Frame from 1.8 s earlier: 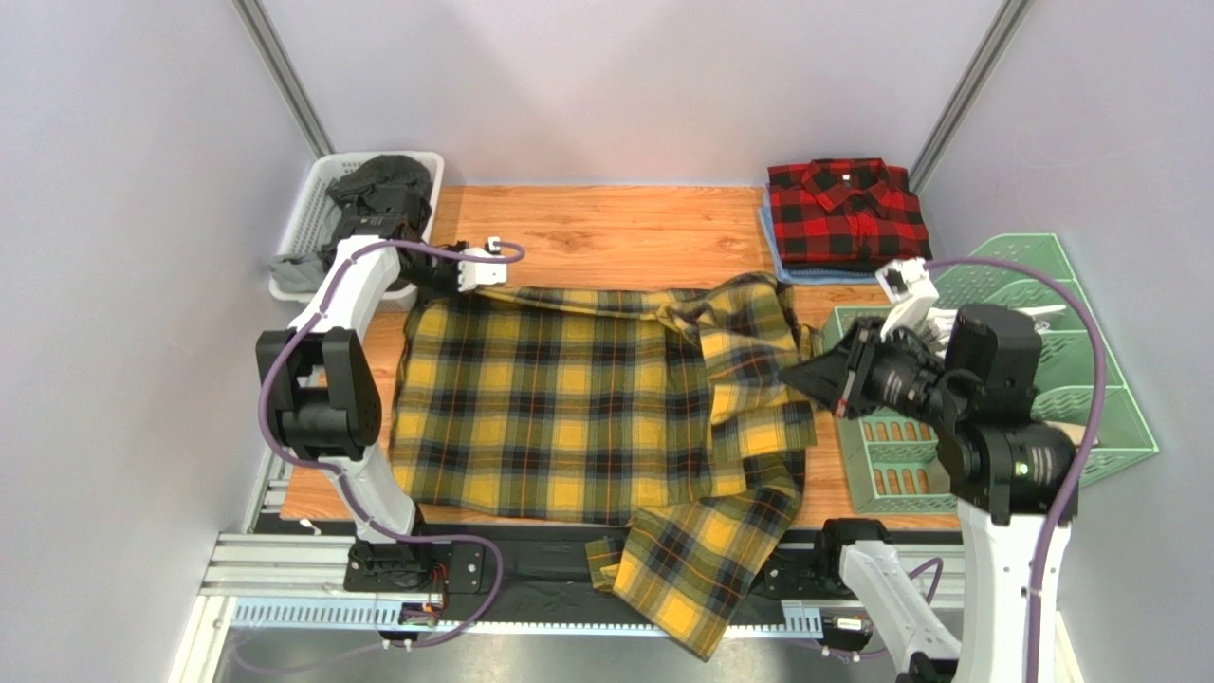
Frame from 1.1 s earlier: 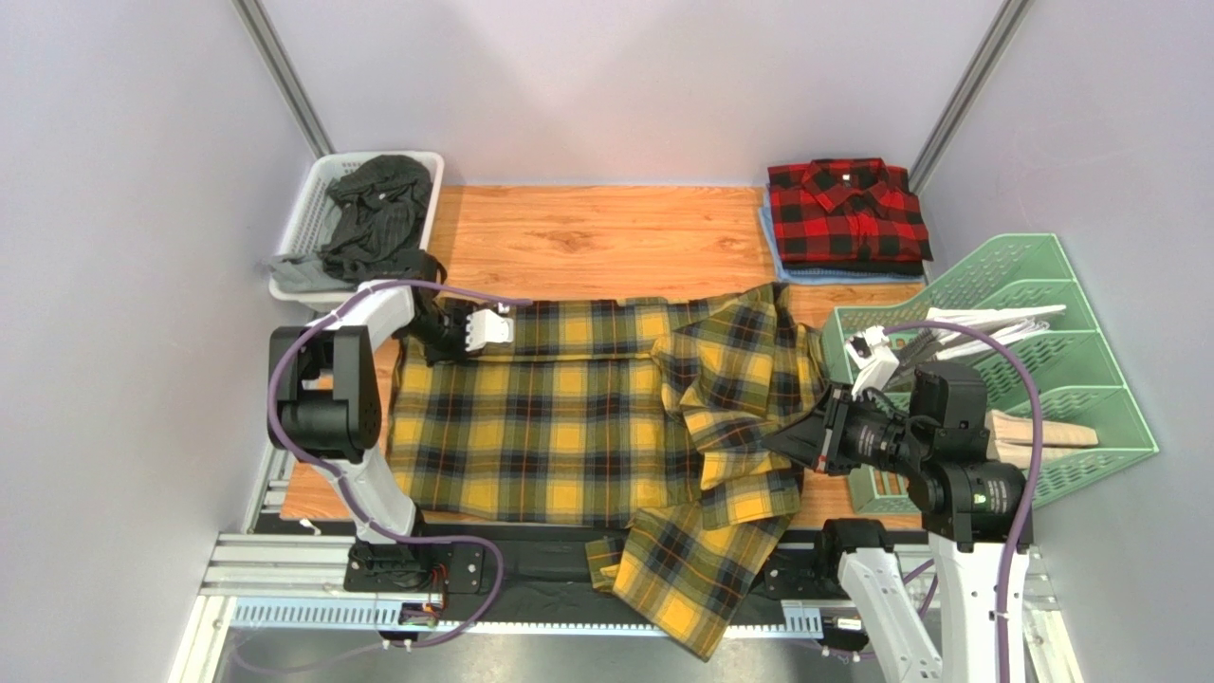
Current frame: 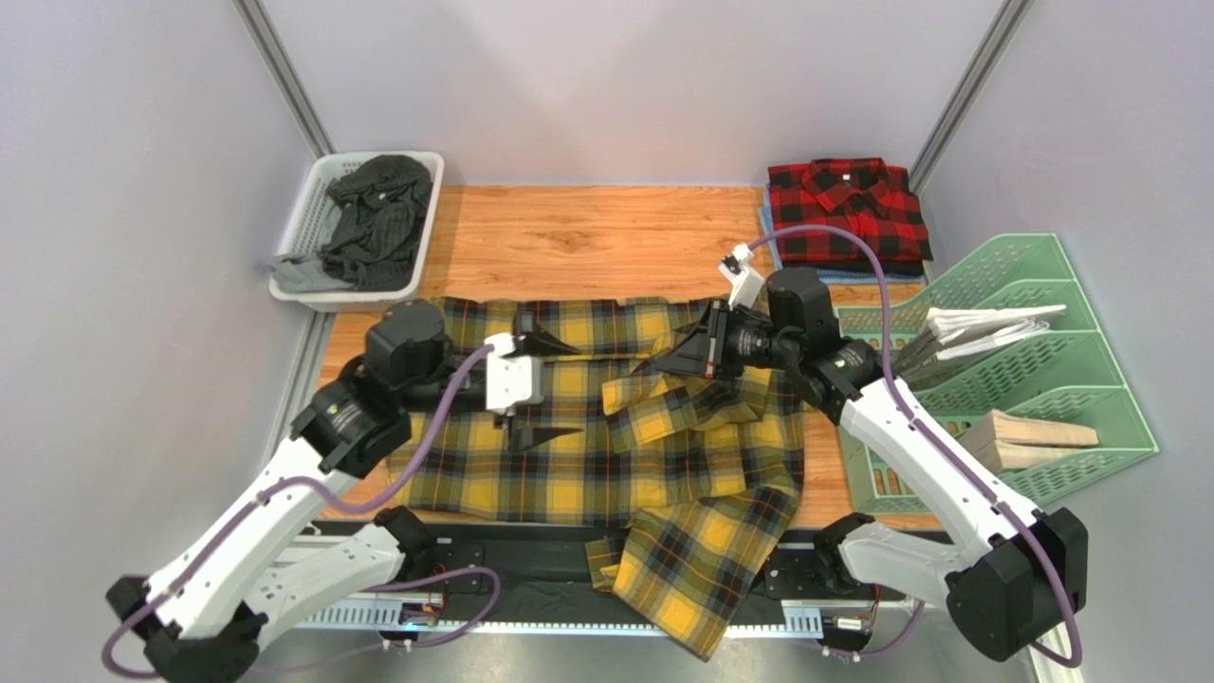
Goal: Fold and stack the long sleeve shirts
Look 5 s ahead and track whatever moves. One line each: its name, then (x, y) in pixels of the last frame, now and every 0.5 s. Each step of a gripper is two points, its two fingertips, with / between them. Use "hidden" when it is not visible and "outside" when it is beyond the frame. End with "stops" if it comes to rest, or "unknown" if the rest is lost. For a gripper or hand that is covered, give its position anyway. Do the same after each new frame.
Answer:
robot's left gripper: (584, 355)/(587, 424) (629, 366)/(635, 417) (611, 433)/(611, 433) (596, 468)/(596, 468) (609, 432)/(609, 432) (571, 363)/(571, 363) (499, 359)/(509, 357) (526, 360)/(549, 388) (534, 378)/(553, 406) (533, 382)/(533, 382) (469, 322)/(469, 322)
robot's right gripper: (658, 367)/(658, 367) (651, 370)/(651, 370) (691, 358)/(718, 344) (720, 312)/(733, 311) (757, 323)/(773, 321) (756, 317)/(778, 313) (742, 347)/(752, 344) (736, 341)/(751, 337) (723, 362)/(741, 359) (725, 366)/(743, 363) (727, 375)/(744, 368)

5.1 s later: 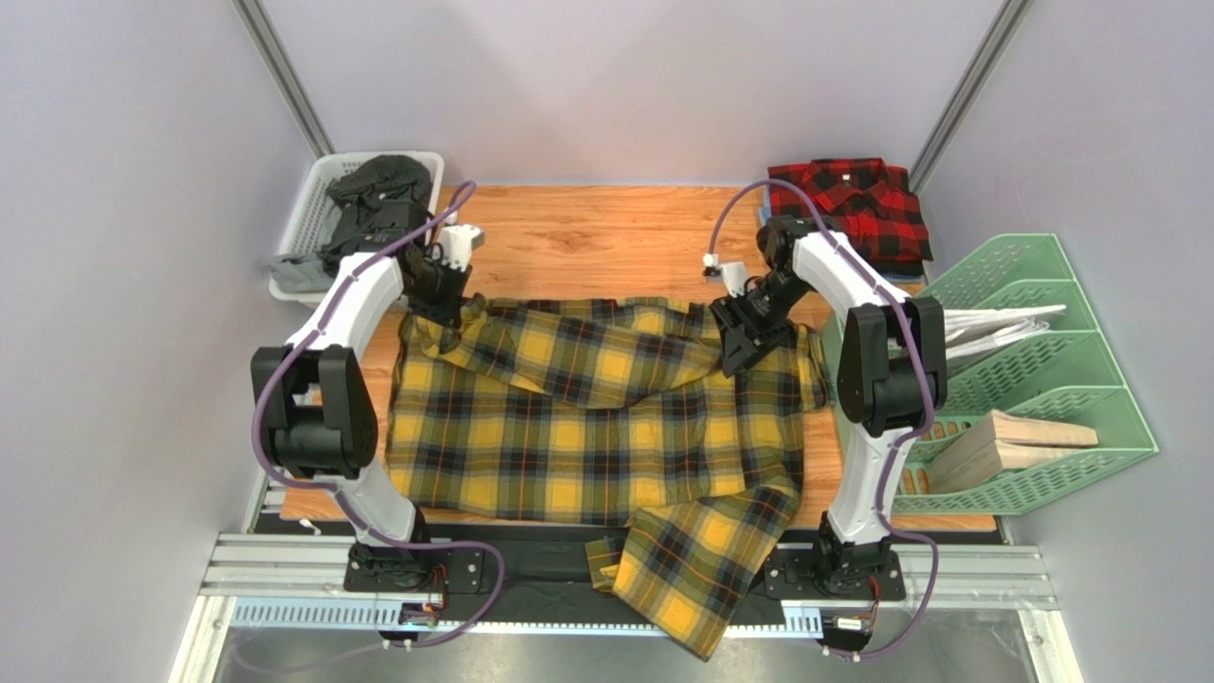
robot's left gripper: (460, 326)/(460, 326) (443, 347)/(443, 347) (448, 351)/(455, 352) (441, 349)/(465, 355) (442, 349)/(469, 354) (432, 347)/(469, 353) (457, 349)/(457, 349) (454, 355)/(454, 355) (446, 344)/(446, 344) (455, 317)/(470, 325) (457, 320)/(469, 325)
robot's right gripper: (727, 376)/(744, 369) (736, 360)/(736, 360) (732, 366)/(748, 356) (694, 342)/(719, 325) (666, 331)/(694, 307) (673, 352)/(686, 342) (702, 348)/(702, 348) (715, 359)/(728, 350) (762, 343)/(776, 336) (763, 344)/(778, 336) (756, 320)/(770, 311)

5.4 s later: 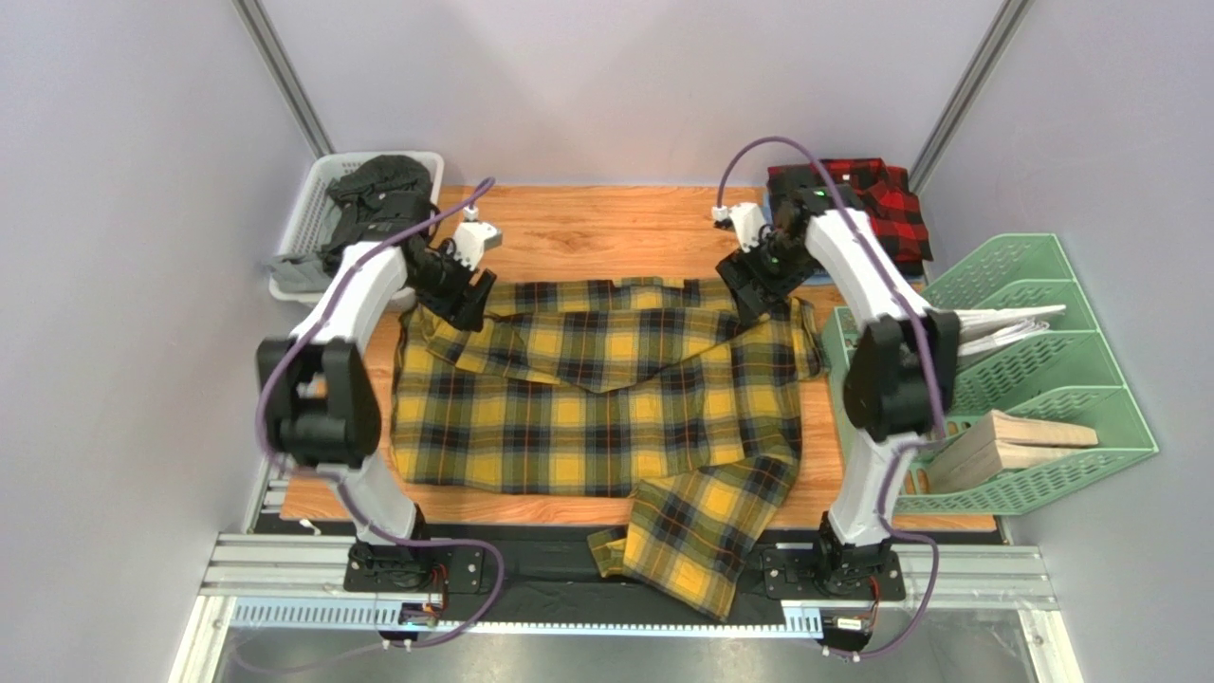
yellow plaid long sleeve shirt: (618, 406) (618, 406) (620, 406) (626, 391) (626, 393) (626, 393) (626, 395) (626, 397) (626, 394) (626, 385) (624, 363)
robot's left gripper: (458, 310)/(482, 329) (455, 380)/(477, 416) (458, 321)/(483, 344) (467, 327)/(487, 347) (451, 428)/(461, 461) (425, 455)/(428, 489) (419, 475)/(419, 475) (424, 457)/(420, 491) (432, 482)/(432, 486) (428, 448)/(428, 448) (430, 365)/(430, 365)
robot's right gripper: (744, 323)/(774, 299) (766, 450)/(778, 411) (738, 382)/(761, 355) (751, 363)/(772, 336) (779, 504)/(771, 466) (764, 483)/(762, 478) (766, 480)/(766, 480) (768, 478)/(768, 478) (767, 476)/(767, 476) (776, 455)/(776, 455) (767, 357)/(767, 357)

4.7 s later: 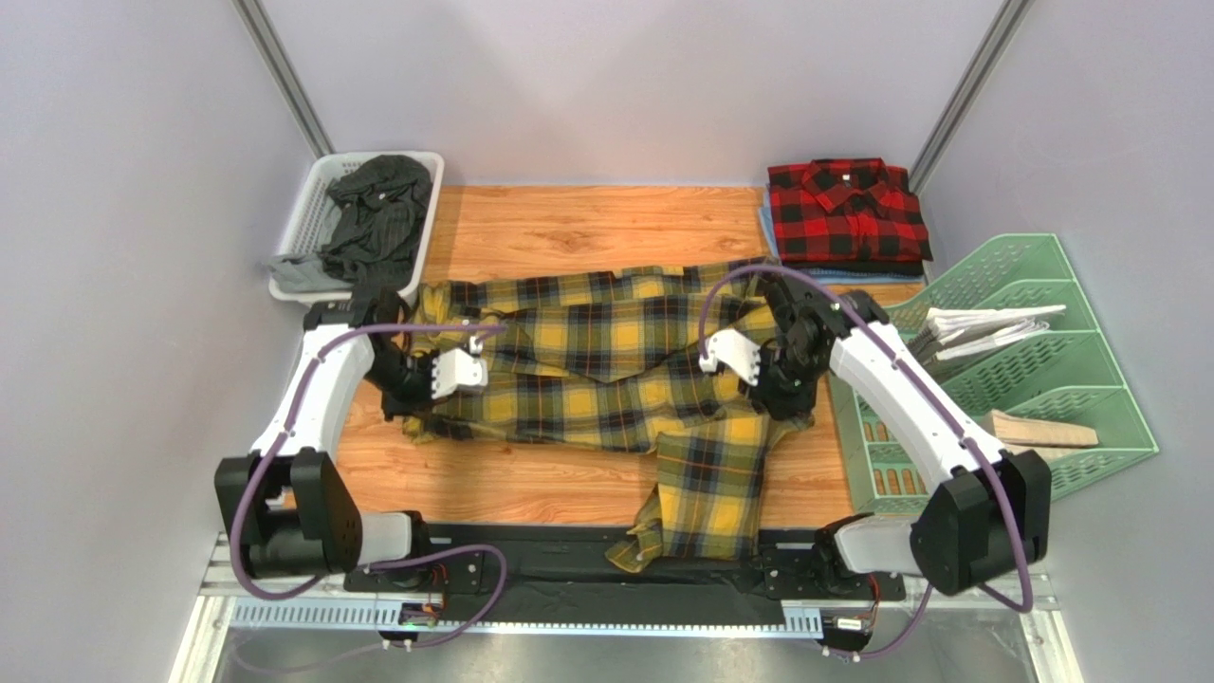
yellow plaid long sleeve shirt: (626, 381) (622, 359) (618, 351) (618, 351) (618, 351) (618, 352) (616, 357) stops
robot's left gripper: (427, 419)/(427, 419) (434, 351)/(434, 351) (436, 349)/(436, 349) (425, 329)/(437, 352) (409, 381)/(431, 408) (406, 402)/(429, 421) (407, 414)/(407, 414) (400, 375)/(422, 408) (571, 436)/(548, 486) (662, 474)/(624, 507) (660, 488)/(660, 488)
robot's right gripper: (777, 417)/(777, 417) (751, 320)/(751, 320) (743, 315)/(743, 313) (762, 324)/(776, 305) (789, 384)/(807, 371) (794, 380)/(803, 373) (806, 387)/(806, 387) (785, 391)/(805, 372) (733, 403)/(744, 390) (708, 376)/(718, 368) (704, 383)/(715, 376)

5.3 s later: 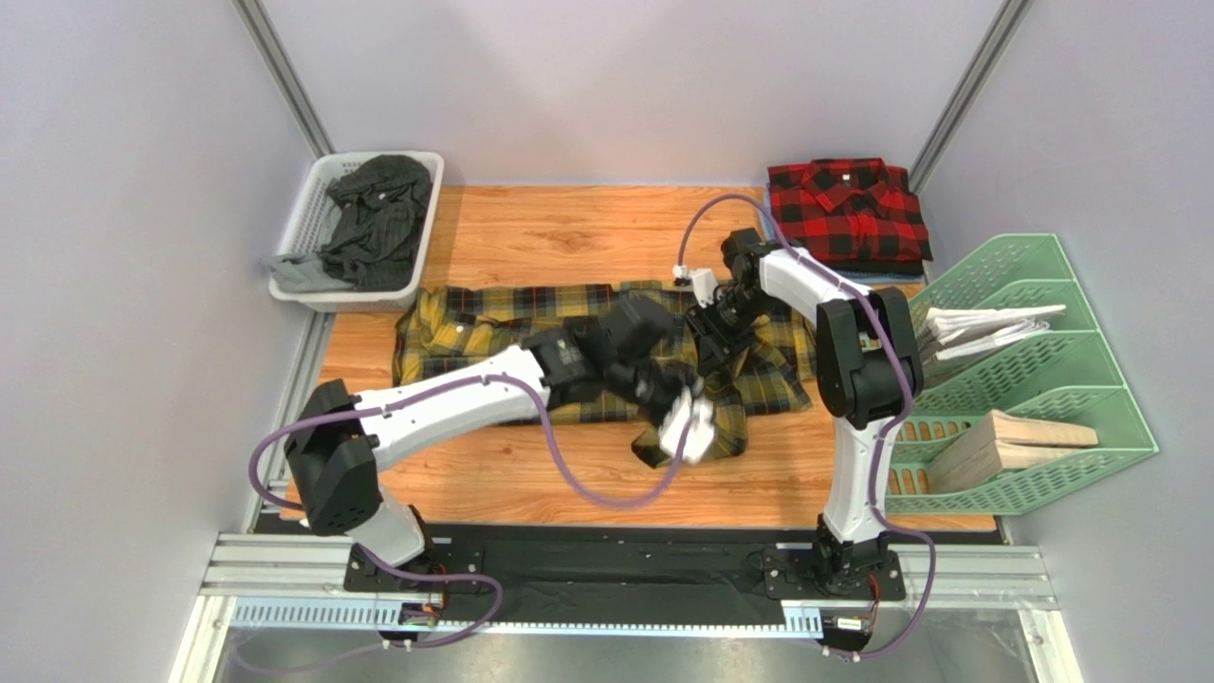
yellow plaid long sleeve shirt: (613, 362) (607, 355) (605, 357) (600, 358) (598, 357) (596, 339) stops
robot's left gripper: (712, 416)/(712, 416) (621, 289)/(621, 289) (566, 329)/(582, 318) (460, 282)/(493, 276) (441, 256)/(478, 270) (455, 271)/(484, 305) (462, 341)/(476, 368) (436, 396)/(440, 410) (409, 381)/(413, 399) stops
robot's right gripper: (702, 376)/(713, 369) (701, 302)/(724, 291) (696, 376)/(711, 348) (669, 452)/(669, 405) (663, 418)/(663, 416) (674, 309)/(674, 301) (673, 364)/(673, 357) (676, 352)/(676, 337) (672, 350)/(673, 348) (665, 348)/(665, 348) (662, 300)/(662, 300)

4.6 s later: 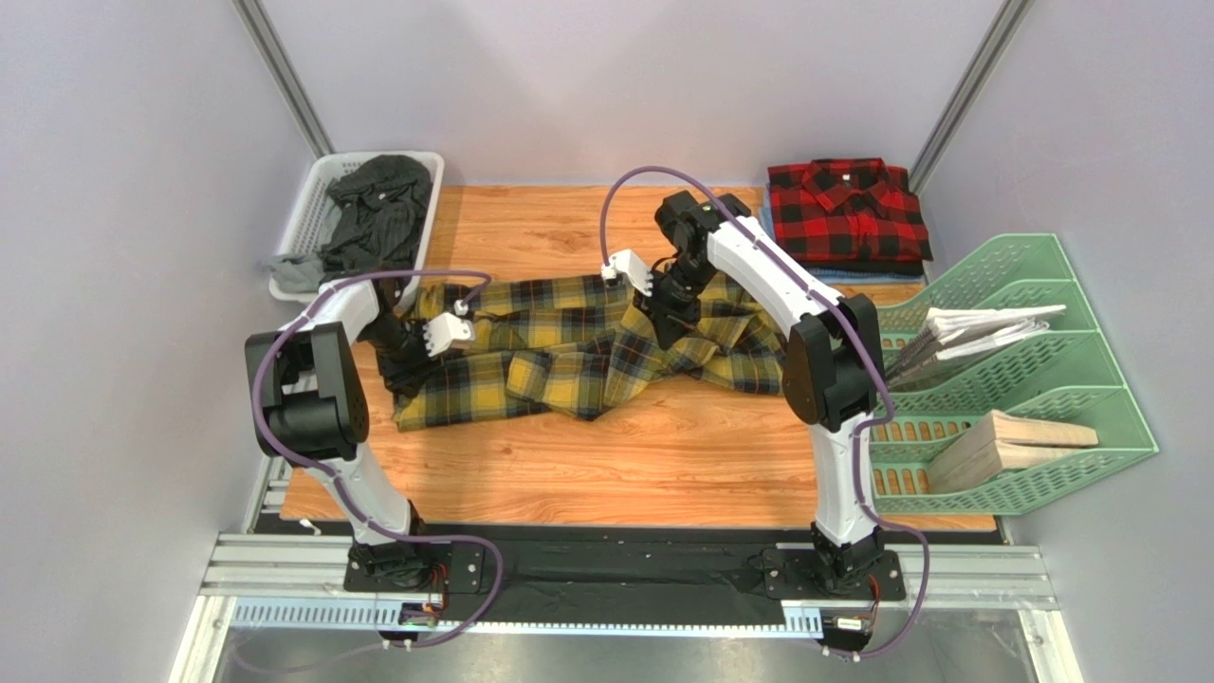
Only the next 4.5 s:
robot's left gripper: (410, 378)/(415, 397) (417, 372)/(422, 396) (436, 381)/(441, 405) (423, 396)/(426, 417) (410, 394)/(412, 422) (402, 272)/(442, 309) (373, 279)/(425, 292) (383, 290)/(432, 304) (406, 297)/(446, 320) (409, 301)/(448, 325)
robot's right gripper: (664, 347)/(664, 347) (665, 297)/(665, 296) (724, 344)/(738, 330) (757, 404)/(769, 396) (776, 417)/(791, 406) (626, 390)/(634, 353) (521, 405)/(534, 368) (531, 392)/(531, 392) (530, 378)/(548, 339) (531, 402)/(542, 375)

